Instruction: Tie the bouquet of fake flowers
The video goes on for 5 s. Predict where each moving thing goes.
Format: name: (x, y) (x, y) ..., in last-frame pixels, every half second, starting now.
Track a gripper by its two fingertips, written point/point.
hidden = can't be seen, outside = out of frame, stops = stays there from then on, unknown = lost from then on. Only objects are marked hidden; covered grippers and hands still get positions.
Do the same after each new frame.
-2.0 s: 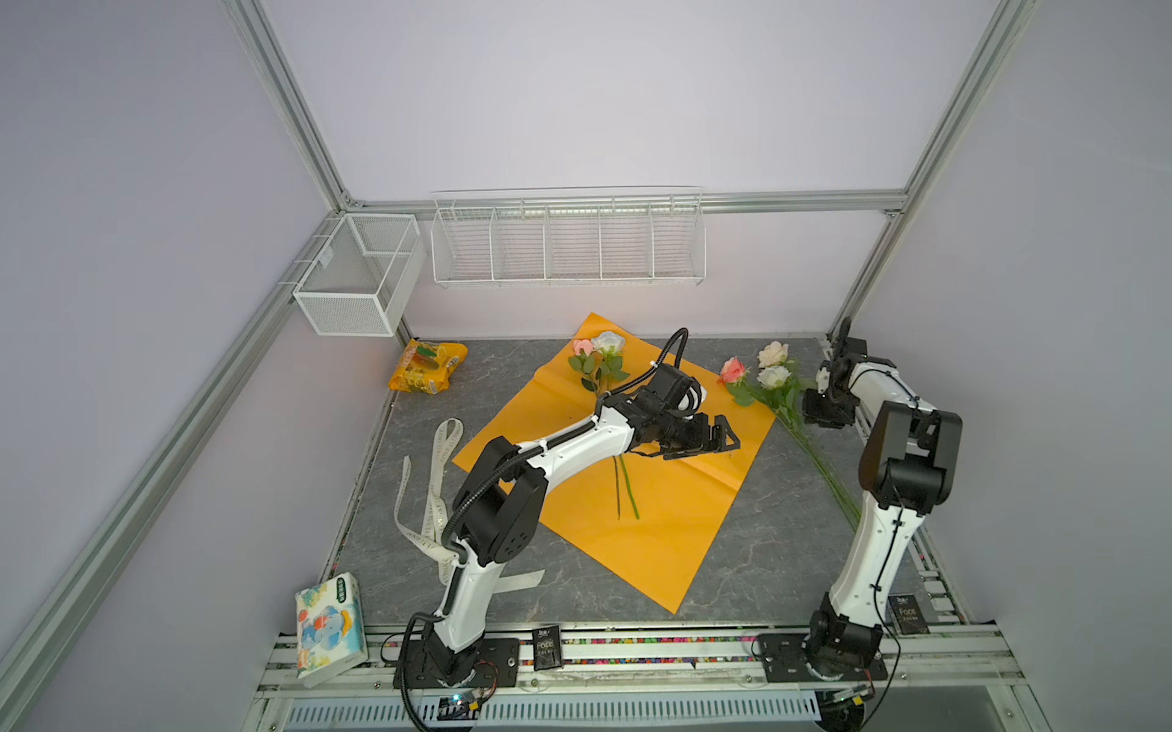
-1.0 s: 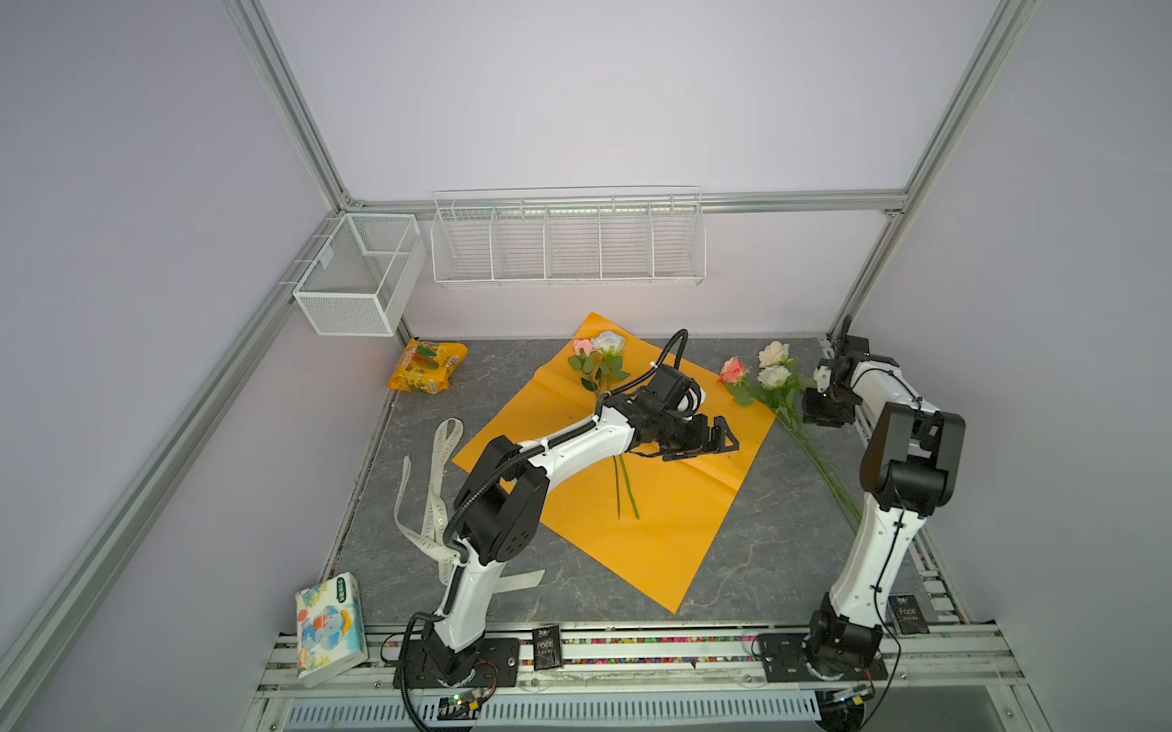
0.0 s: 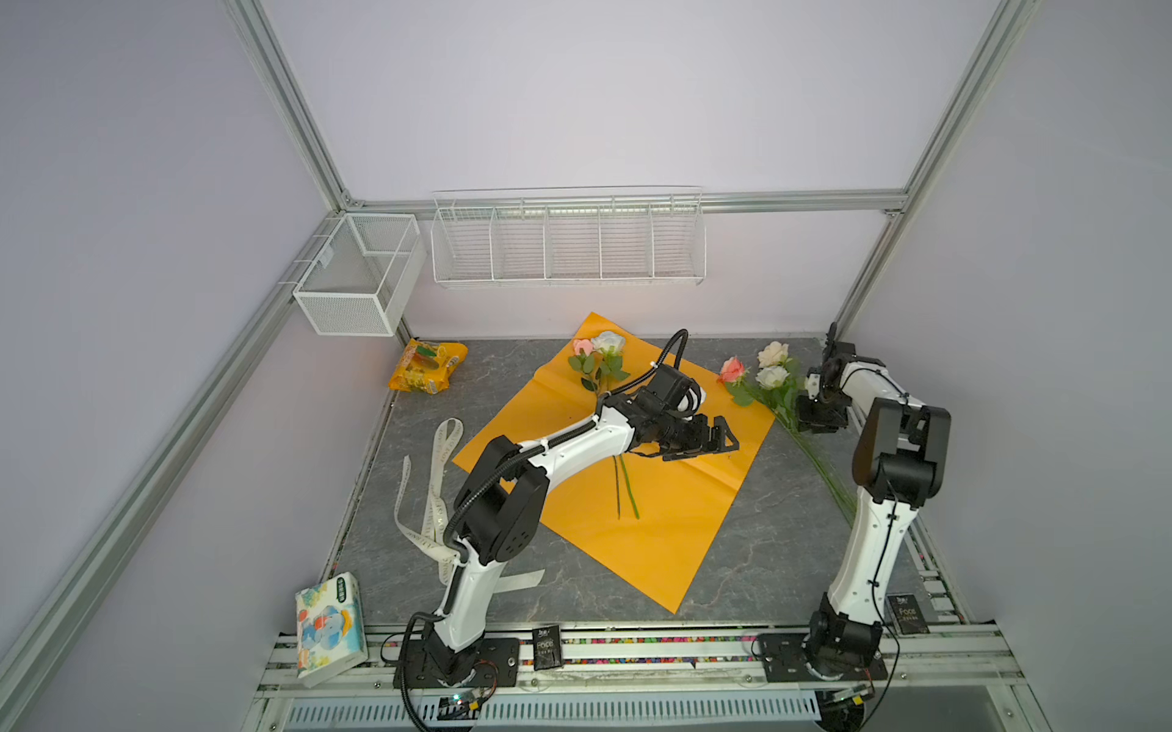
cream rose: (802, 415) (797, 407) (763, 376) (638, 392) (617, 391) (610, 403) stops
coral pink rose: (765, 428) (768, 428) (769, 427) (769, 426) (769, 426) (769, 426) (769, 426) (769, 426) (769, 426) (765, 411) (694, 386)
robot's left gripper: (700, 454)/(738, 448) (694, 454)/(734, 448) (612, 426)/(653, 416) (534, 444)/(570, 420) (531, 448)/(566, 424) (549, 449)/(582, 426) (649, 450)/(685, 439) (668, 462)/(706, 453) (667, 463)/(706, 454) (654, 460)/(694, 453) (559, 434)/(597, 415)
robot's right gripper: (800, 430)/(813, 432) (813, 428)/(814, 428) (789, 387)/(790, 388) (624, 401)/(625, 401) (616, 401)/(619, 401) (627, 409)/(641, 410) (776, 412)/(793, 417) (768, 429)/(781, 431) (772, 437)/(782, 438) (775, 436)/(777, 436) (692, 401)/(693, 401)

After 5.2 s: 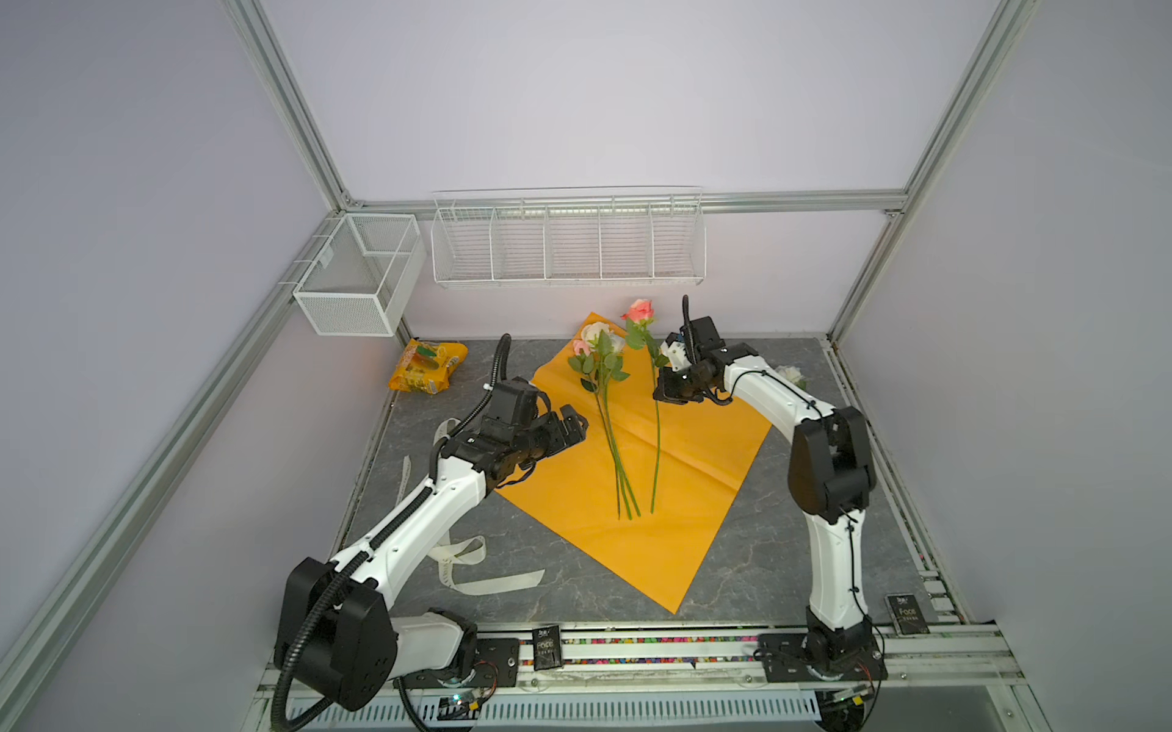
coral pink rose: (648, 381) (644, 390) (639, 399) (635, 406) stops
white rose: (795, 436) (795, 436) (795, 436) (795, 436) (797, 436) (798, 436) (737, 420) (635, 395) (623, 403) (626, 413) (626, 414)
robot's left gripper: (547, 443)/(585, 423) (551, 450)/(588, 430) (577, 449)/(612, 431) (678, 458)/(717, 451) (706, 468)/(747, 466) (698, 465)/(740, 465) (613, 442)/(653, 433) (538, 451)/(577, 431) (522, 455)/(560, 432) (526, 459)/(563, 436) (547, 477)/(584, 461)
robot's right gripper: (655, 396)/(656, 396) (637, 414)/(638, 414) (647, 410)/(661, 410) (797, 420)/(815, 425) (788, 443)/(802, 445) (797, 446)/(799, 446) (751, 389)/(752, 390) (623, 399)/(624, 399) (621, 417)/(623, 417) (621, 406)/(637, 405) (675, 472)/(694, 471)

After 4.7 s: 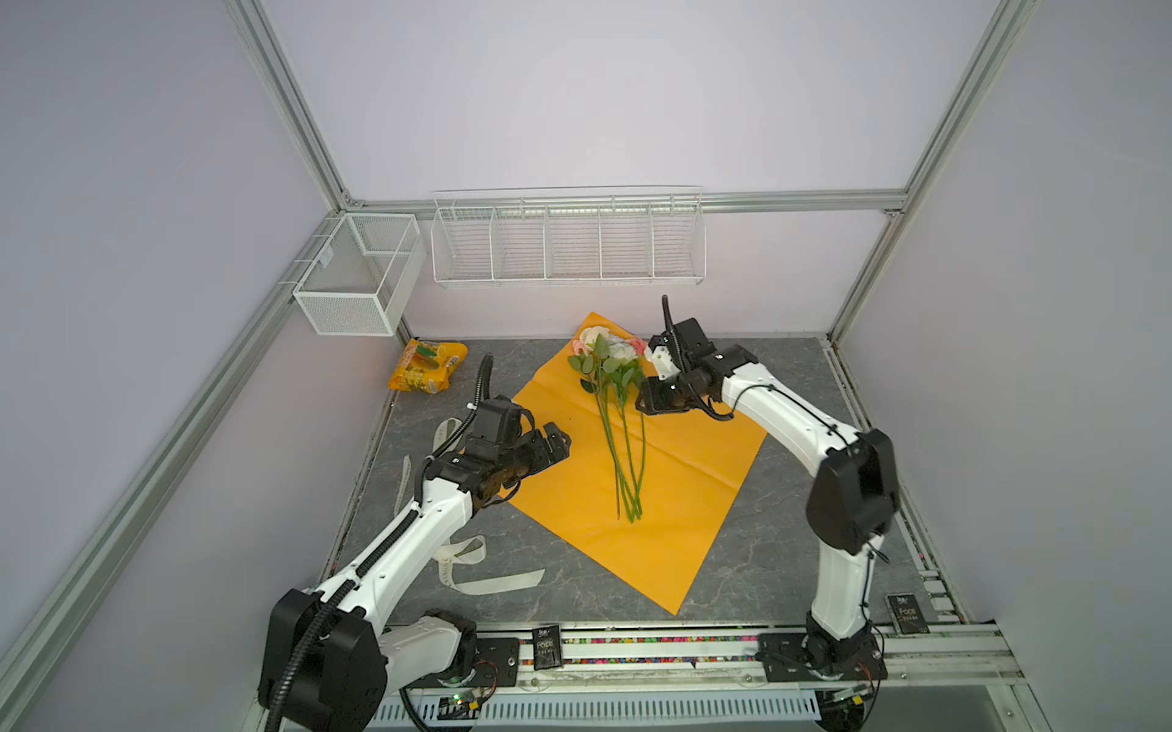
robot's left gripper: (529, 462)/(567, 441) (565, 496)/(600, 483) (567, 510)/(601, 497) (569, 514)/(603, 501) (563, 507)/(598, 495) (570, 553)/(602, 530) (591, 536)/(610, 505) (610, 516)/(621, 484) (617, 503)/(626, 473) (610, 506)/(619, 479) (599, 513)/(611, 492)
robot's right gripper: (637, 407)/(654, 405) (675, 548)/(695, 546) (662, 599)/(687, 602) (642, 576)/(670, 583) (622, 534)/(650, 540) (620, 530)/(648, 537) (618, 529)/(645, 535) (656, 518)/(686, 524) (692, 525)/(705, 525) (631, 483)/(638, 484) (625, 474)/(632, 476)

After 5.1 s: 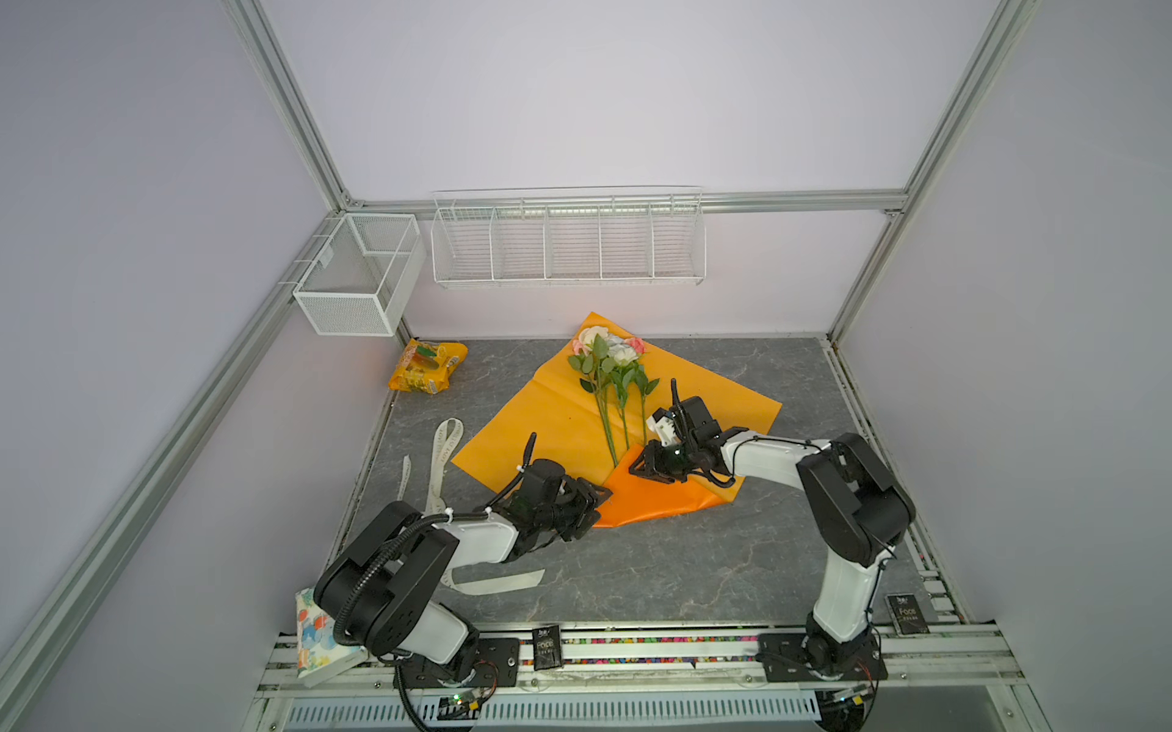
robot's left gripper: (599, 515)/(610, 494) (595, 517)/(607, 497) (595, 516)/(610, 496) (585, 515)/(595, 500) (582, 517)/(592, 503) (582, 517)/(592, 502) (583, 517)/(592, 502) (582, 516)/(593, 500) (521, 499)/(542, 472) (493, 503)/(512, 479) (518, 476)/(529, 454)
robot's right gripper: (630, 471)/(636, 473) (680, 501)/(681, 501) (701, 509)/(702, 509) (708, 505)/(712, 506) (711, 476)/(719, 478) (620, 486)/(623, 486) (615, 494)/(617, 493) (623, 508)/(625, 508) stops

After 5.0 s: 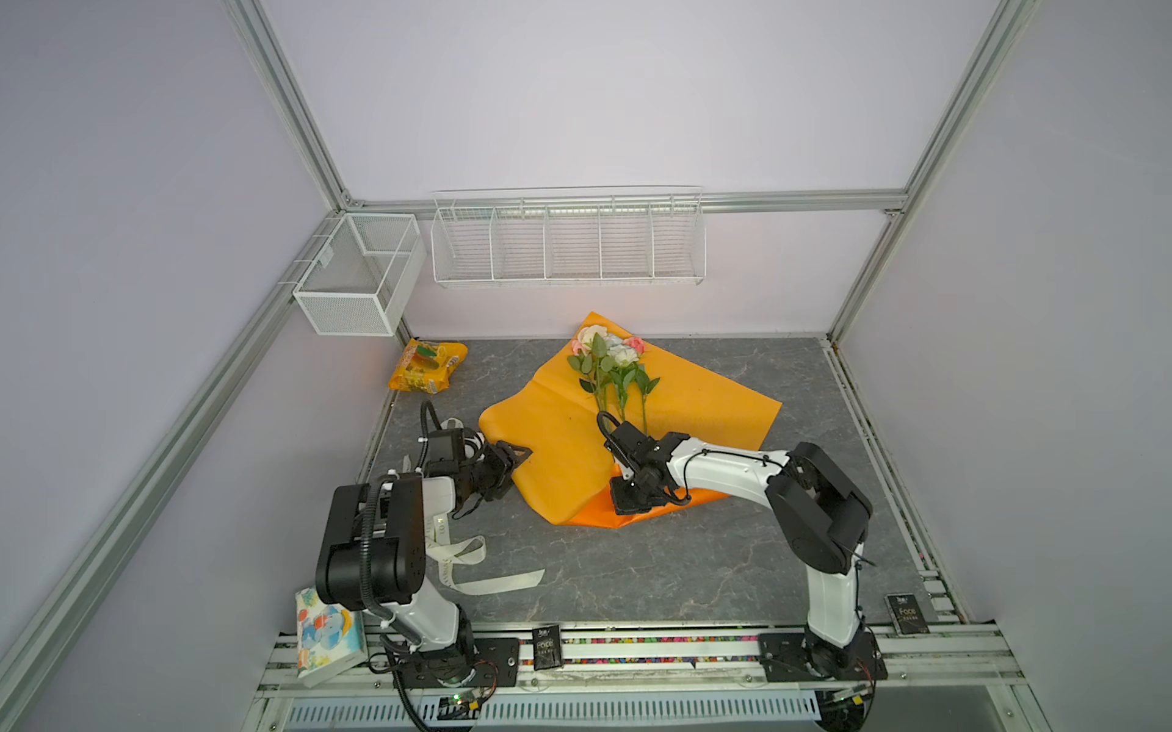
orange wrapping paper: (624, 430) (626, 428) (626, 427) (633, 424) (647, 421) (652, 419) stops
robot's left gripper: (520, 475)/(530, 454) (525, 466)/(534, 441) (526, 430)/(528, 418) (551, 433)/(553, 429) (584, 443)/(585, 442) (611, 432)/(612, 431) (619, 434)/(619, 433) (604, 437)/(605, 436) (616, 432)/(617, 431) (624, 427)/(624, 427) (631, 437)/(631, 437)
robot's right gripper: (623, 509)/(625, 509) (623, 509)/(625, 509) (623, 509)/(625, 509) (623, 509)/(625, 509) (622, 509)/(624, 509) (615, 507)/(617, 507) (615, 507)/(618, 508) (599, 510)/(601, 511) (597, 513)/(599, 513) (601, 511)/(606, 512) (638, 493)/(646, 495)

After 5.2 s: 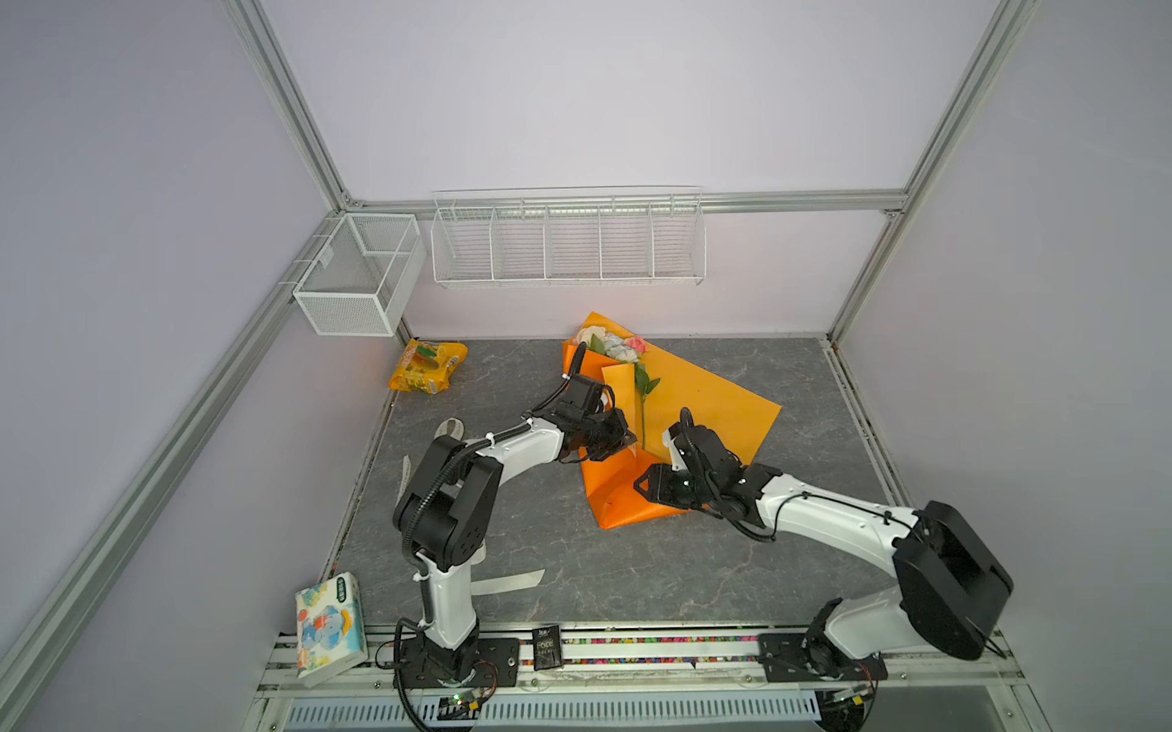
robot's left gripper: (635, 440)/(635, 439) (637, 440)/(638, 439) (629, 441)/(642, 431) (586, 437)/(598, 427) (589, 418)/(596, 408) (570, 406)/(577, 394) (570, 383)/(575, 370) (563, 386)/(568, 372) (554, 360)/(559, 348) (570, 373)/(574, 363) (543, 361)/(548, 347)
robot's right gripper: (635, 485)/(651, 489) (622, 469)/(637, 475) stops

